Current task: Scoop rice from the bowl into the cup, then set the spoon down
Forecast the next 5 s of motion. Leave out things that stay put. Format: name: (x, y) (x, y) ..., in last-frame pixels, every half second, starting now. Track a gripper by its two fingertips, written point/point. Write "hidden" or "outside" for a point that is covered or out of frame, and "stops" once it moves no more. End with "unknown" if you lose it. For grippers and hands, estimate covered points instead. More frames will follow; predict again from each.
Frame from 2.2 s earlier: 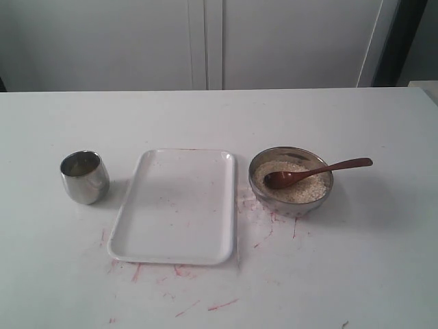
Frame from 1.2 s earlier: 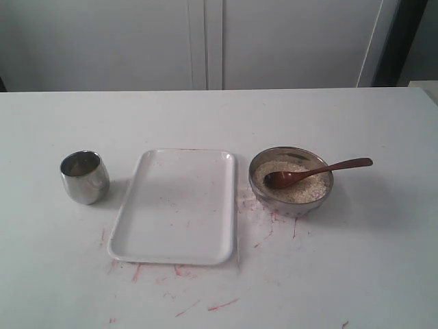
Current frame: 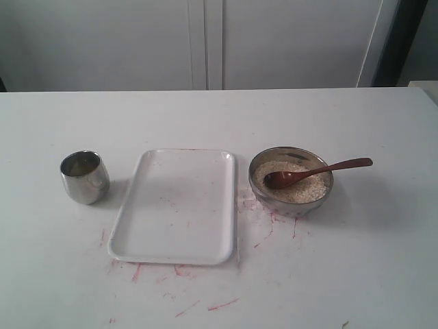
robot's right gripper: outside (384, 58)/(385, 58) (354, 72)/(354, 72) (366, 102)/(366, 102) (356, 145)/(356, 145) (366, 166)/(366, 166) (358, 155)/(358, 155) (358, 172)/(345, 148) (353, 175)/(340, 151) (348, 178)/(335, 155) (345, 173)/(333, 152)

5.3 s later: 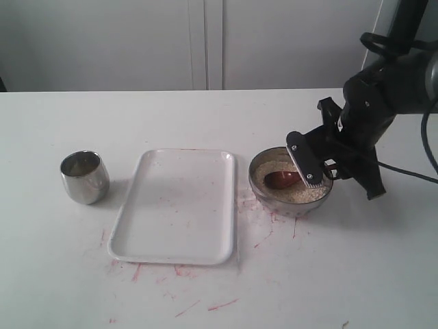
brown wooden spoon: (318, 172) (318, 172) (318, 172) (318, 171) (323, 163) (332, 149) (335, 140) (329, 149) (321, 158) (312, 163) (307, 165)
robot's right gripper: (344, 176)/(332, 156) (342, 177)/(333, 163) (347, 177)/(338, 163) (348, 173)/(339, 159) (346, 170)/(341, 161) (362, 151)/(357, 141) (376, 129)/(371, 118) (378, 134)/(372, 123) (368, 146)/(363, 136) (355, 152)/(349, 142) (344, 155)/(338, 145)

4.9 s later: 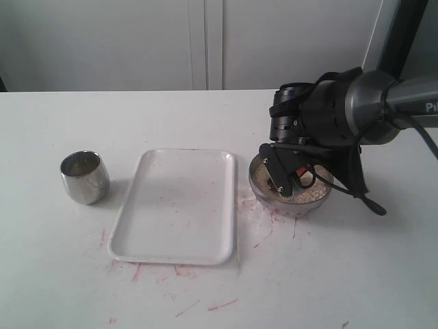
brown wooden spoon: (307, 165) (305, 166) (318, 163) (317, 158) (308, 150) (270, 141) (222, 130) (165, 134) (135, 139) (120, 143) (121, 138)
robot's right gripper: (346, 154)/(341, 144) (335, 158)/(329, 148) (340, 155)/(336, 145) (348, 159)/(345, 149) (348, 153)/(346, 142) (295, 141)/(293, 130) (259, 133)/(258, 121) (195, 133)/(193, 122) (170, 140)/(169, 129) (148, 139)/(146, 128) (158, 146)/(158, 135)

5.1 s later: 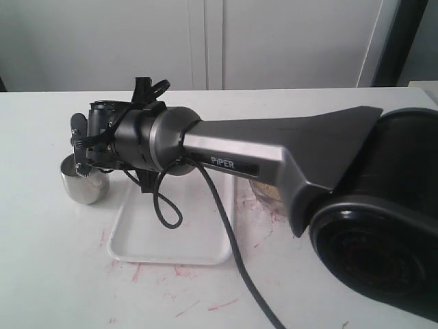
brown wooden spoon: (121, 136) (118, 130) (114, 123) (112, 114) (112, 106) (112, 102) (112, 103) (111, 97) (111, 92) (108, 90) (103, 95)
robot's right gripper: (157, 141)/(157, 131) (145, 126)/(143, 115) (144, 121)/(142, 111) (141, 108)/(136, 98) (144, 99)/(140, 89) (141, 98)/(136, 88) (143, 100)/(138, 90) (142, 101)/(136, 92) (142, 85)/(136, 76) (141, 80)/(135, 70) (135, 82)/(129, 72)

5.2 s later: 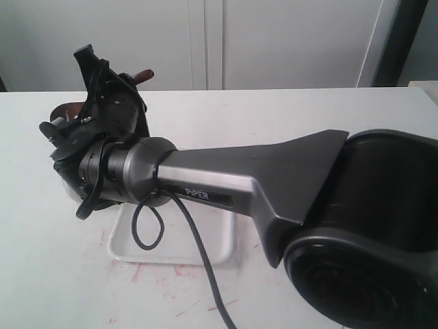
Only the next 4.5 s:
brown wooden spoon: (102, 96) (110, 84) hidden (166, 10) (153, 62) (164, 115) (171, 193) (174, 198) (177, 203) (176, 206)
robot's right gripper: (133, 88)/(127, 78) (144, 88)/(143, 77) (136, 11)/(149, 2) (153, 14)/(170, 10) (144, 71)/(161, 71) (158, 127)/(173, 126) (166, 206)/(178, 205) (181, 214)/(192, 213) (171, 218)/(182, 217) (171, 221)/(182, 220)

